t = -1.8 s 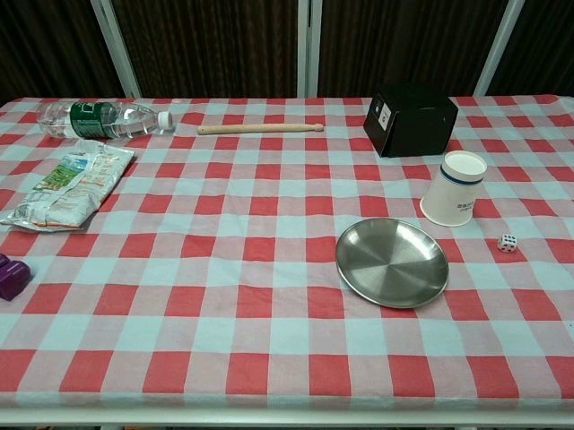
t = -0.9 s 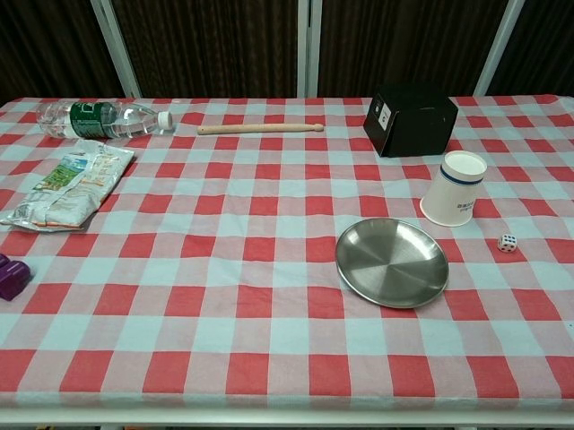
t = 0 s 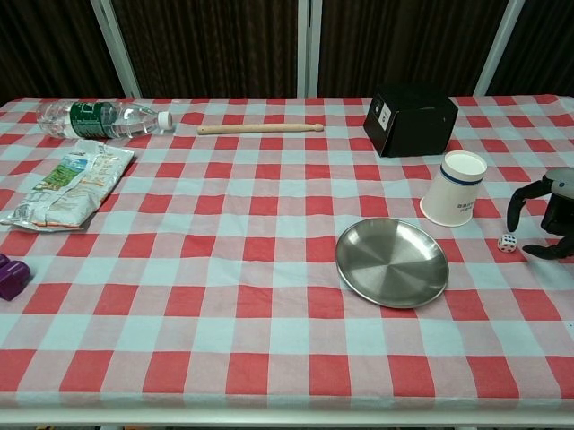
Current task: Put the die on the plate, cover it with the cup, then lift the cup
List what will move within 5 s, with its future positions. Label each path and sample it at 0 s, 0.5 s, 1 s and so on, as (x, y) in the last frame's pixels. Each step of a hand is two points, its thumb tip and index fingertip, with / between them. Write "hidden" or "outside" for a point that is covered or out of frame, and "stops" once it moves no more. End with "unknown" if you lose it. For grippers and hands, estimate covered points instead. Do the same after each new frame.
small white die: (507, 243) (507, 243) (469, 230) (427, 243) (409, 258) (409, 261) (409, 261) (409, 261) hidden hidden hidden
white paper cup with blue stripe: (454, 190) (454, 190) (454, 190) (454, 190) (454, 190) (454, 190) (454, 190) (448, 182) (421, 211) (396, 234) (391, 237)
five-fingered robot hand: (525, 248)/(512, 229) (516, 252)/(501, 235) (478, 236)/(464, 221) (436, 247)/(422, 234) (434, 220)/(443, 204) (477, 188)/(466, 148) (484, 188)/(454, 143) (470, 183)/(443, 143) (446, 211)/(413, 172) (421, 234)/(385, 199) (415, 237)/(379, 202)

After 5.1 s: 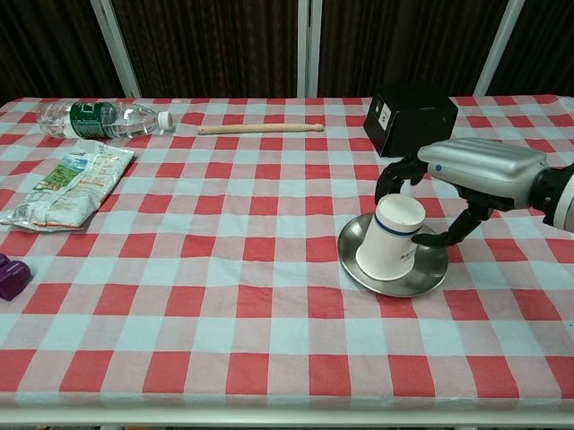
white paper cup with blue stripe: (390, 238) (395, 231) (399, 235) (393, 236) (394, 240) (389, 247) (393, 234) (395, 226) (392, 226) (403, 207) (461, 192)
round steel plate: (393, 254) (390, 255) (390, 255) (390, 258) (393, 267) (390, 264) (390, 253) stops
five-fingered robot hand: (414, 238)/(378, 203) (419, 231)/(382, 196) (423, 235)/(387, 200) (418, 236)/(380, 201) (418, 240)/(381, 205) (415, 248)/(377, 212) (417, 235)/(380, 200) (418, 227)/(382, 192) (417, 226)/(380, 192) (430, 208)/(393, 170) (483, 193)/(455, 159)

